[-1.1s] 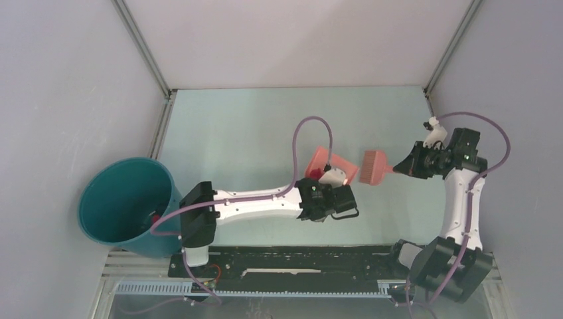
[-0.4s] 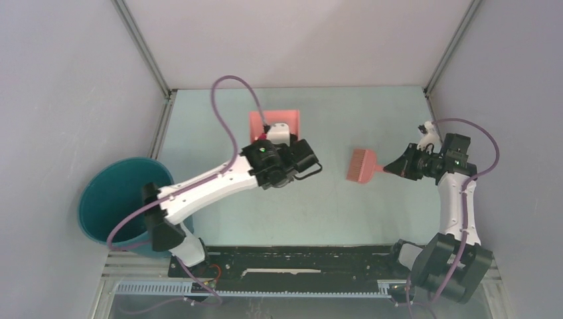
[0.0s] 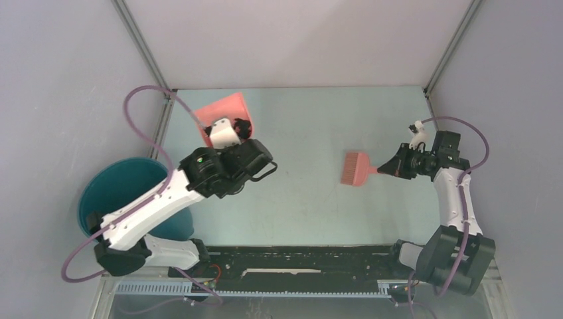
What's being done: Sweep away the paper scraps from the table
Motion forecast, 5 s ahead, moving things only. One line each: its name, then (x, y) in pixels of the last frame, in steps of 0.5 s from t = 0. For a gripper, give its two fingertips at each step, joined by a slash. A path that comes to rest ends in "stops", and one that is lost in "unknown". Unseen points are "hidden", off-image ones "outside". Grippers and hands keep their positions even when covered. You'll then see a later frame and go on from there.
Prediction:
pink dustpan: (226, 122) (174, 134) (140, 157) (141, 159) (145, 159) (145, 159) (153, 139) (227, 95) (300, 149) (299, 184) (303, 187)
pink hand brush: (359, 169) (355, 174) (351, 177) (348, 179) (347, 179) (347, 180) (347, 180) (347, 180) (349, 177) (367, 158) (367, 171)
red paper scrap: (209, 131) hidden (145, 173) (150, 170) hidden hidden hidden hidden hidden (155, 218) (155, 218)
black paper scrap: (242, 128) (186, 147) hidden hidden hidden hidden hidden hidden hidden (147, 223) (147, 223)
robot's left gripper: (242, 165)/(248, 162) (213, 169)/(217, 165) (187, 170)/(188, 166) (189, 164)/(188, 160) (191, 160)/(188, 156) (190, 159)/(186, 155) (201, 151)/(201, 147) (247, 138)/(252, 136) (278, 190)/(283, 192) (278, 210)/(283, 212) (287, 213)/(292, 215)
robot's right gripper: (380, 170)/(380, 170) (375, 172)/(375, 172) (372, 175)/(372, 175) (368, 177)/(368, 177) (368, 177)/(368, 177) (367, 177)/(367, 177) (367, 177)/(367, 177) (367, 178)/(367, 178) (368, 177)/(368, 177) (382, 154)/(382, 154) (374, 181)/(374, 181)

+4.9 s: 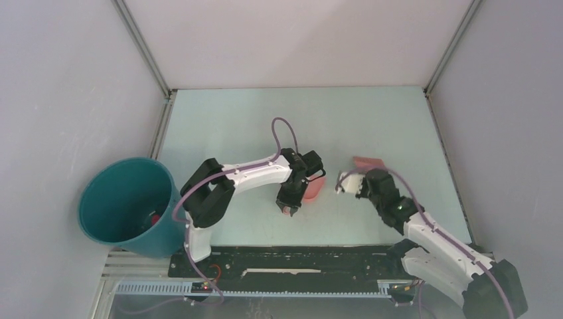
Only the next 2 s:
robot's left gripper: (286, 212)/(291, 214) (286, 213)/(292, 215) (287, 194)/(294, 197) (274, 183)/(290, 191) (259, 146)/(285, 155)
robot's right gripper: (375, 176)/(375, 176) (361, 214)/(362, 194) (364, 189)/(375, 177) (378, 162)/(391, 162) (374, 149)/(397, 148)

